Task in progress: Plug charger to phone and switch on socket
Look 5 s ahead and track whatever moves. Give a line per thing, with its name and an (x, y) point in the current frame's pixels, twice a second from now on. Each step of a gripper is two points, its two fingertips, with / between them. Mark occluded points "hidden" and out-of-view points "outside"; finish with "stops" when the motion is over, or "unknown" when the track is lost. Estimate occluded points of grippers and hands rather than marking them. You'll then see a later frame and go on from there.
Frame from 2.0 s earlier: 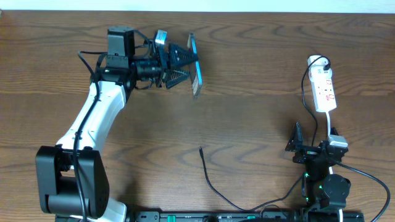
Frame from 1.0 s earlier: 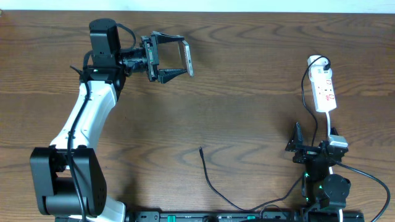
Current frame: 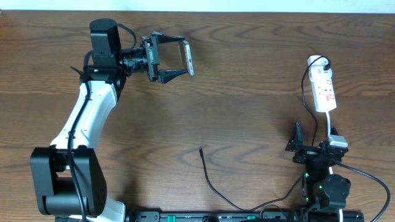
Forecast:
Galaxy smartphone: (186, 57) (186, 57) (186, 57) (186, 57) (186, 57) (186, 57) (186, 57) (186, 56) (186, 55) (180, 60) (173, 57)
robot's left gripper: (186, 67)/(184, 40) (186, 67)/(184, 40) (186, 67)/(184, 40) (186, 67)/(184, 40) (187, 67)/(184, 40) (186, 67)/(184, 40) (186, 67)/(184, 40) (186, 67)/(185, 41) (184, 62)/(187, 47) (176, 65)/(184, 53) (168, 65)/(178, 51)

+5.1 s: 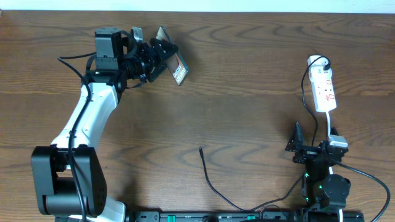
Galaxy smartphone: (172, 56) (167, 51) (166, 49) (164, 48) (164, 47) (173, 50) (191, 55) (203, 58) (213, 60) (221, 62) (223, 63)
robot's left gripper: (168, 62)/(177, 48) (163, 59)/(170, 41) (162, 56)/(169, 38) (161, 55)/(166, 36) (160, 55)/(165, 36) (172, 58)/(178, 38) (188, 63)/(196, 44) (206, 70)/(216, 53) (213, 71)/(223, 54) (216, 73)/(226, 55) (217, 74)/(227, 56)
robot's right gripper: (297, 124)/(331, 129) (297, 124)/(331, 129) (295, 121)/(328, 123) (276, 98)/(306, 90) (242, 71)/(259, 63) (213, 77)/(230, 68) (214, 80)/(232, 70) (214, 83)/(233, 72) (218, 76)/(237, 70) (211, 78)/(231, 71) (215, 76)/(228, 72)

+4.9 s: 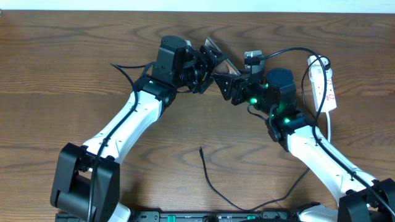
Galaxy smartphone: (222, 63) (226, 64) (226, 64) (226, 65) (239, 60) (247, 58) (232, 62) (210, 69) (205, 67) stops
robot's left gripper: (217, 74)/(227, 56) (221, 76)/(231, 58) (221, 75)/(231, 58) (220, 77)/(232, 55) (221, 78)/(234, 56) (215, 75)/(226, 52) (193, 63)/(199, 39) (193, 63)/(200, 39) (195, 63)/(201, 38) (199, 62)/(205, 42) (200, 61)/(204, 44)
robot's right gripper: (215, 76)/(229, 72) (217, 76)/(227, 73) (221, 75)/(225, 73) (224, 74)/(225, 74) (228, 73)/(228, 72) (253, 62)/(253, 62) (233, 66)/(233, 66) (208, 71)/(208, 72) (204, 69)/(204, 70) (202, 70)/(202, 71) (199, 72)/(199, 72)

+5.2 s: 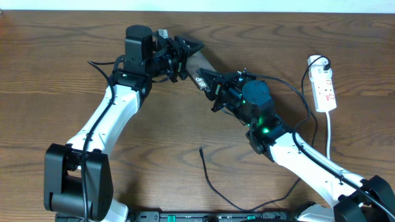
Galaxy smartphone: (201, 68) (201, 66) (198, 65) (180, 62) (136, 60) (131, 62) (126, 65) stops
robot's left gripper: (200, 59)/(204, 46) (201, 54)/(201, 52) (201, 53)/(201, 52) (174, 45)/(175, 44) (129, 42)/(129, 41) (126, 47)/(126, 46) stops
robot's right gripper: (199, 72)/(199, 72) (200, 70)/(199, 71) (201, 60)/(195, 84) (204, 57)/(202, 81) (208, 63)/(218, 80) (191, 88)/(215, 97) (191, 129)/(218, 133) (186, 151)/(211, 150) (193, 155)/(210, 154) (192, 158)/(208, 158) (195, 159)/(204, 158)

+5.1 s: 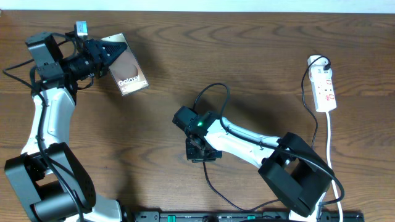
Galaxy smartphone: (125, 65) (125, 65) (125, 64) (124, 63) (125, 63) (130, 63) (132, 60) (136, 57) (146, 55) (148, 52) (148, 51)
black charger cable: (302, 175) (301, 175) (288, 170) (275, 165) (264, 161) (262, 158) (264, 159) (262, 160) (261, 158) (259, 155) (258, 154)
robot's left gripper: (125, 46)/(125, 45) (125, 46)/(125, 45) (125, 46)/(125, 45) (125, 46)/(125, 45) (127, 44)/(127, 43) (139, 43)/(139, 43) (138, 41)/(138, 41) (142, 36)/(142, 36) (152, 35)/(152, 35) (155, 32)/(155, 32) (154, 31)/(154, 31)
robot's right gripper: (196, 159)/(203, 159) (200, 159)/(200, 159) (186, 153)/(186, 153) (168, 132)/(168, 132) (160, 114)/(160, 114) (161, 109)/(161, 109) (168, 108)/(168, 108) (165, 111)/(165, 111) (164, 109)/(164, 109) (164, 100)/(164, 100) (163, 98)/(163, 98)

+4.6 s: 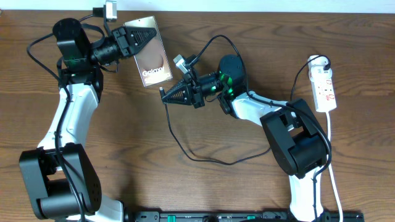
robot's left gripper: (154, 31)/(155, 31) (155, 31)/(155, 31) (158, 33)/(158, 33) (162, 34)/(163, 34) (163, 36)/(163, 36) stops

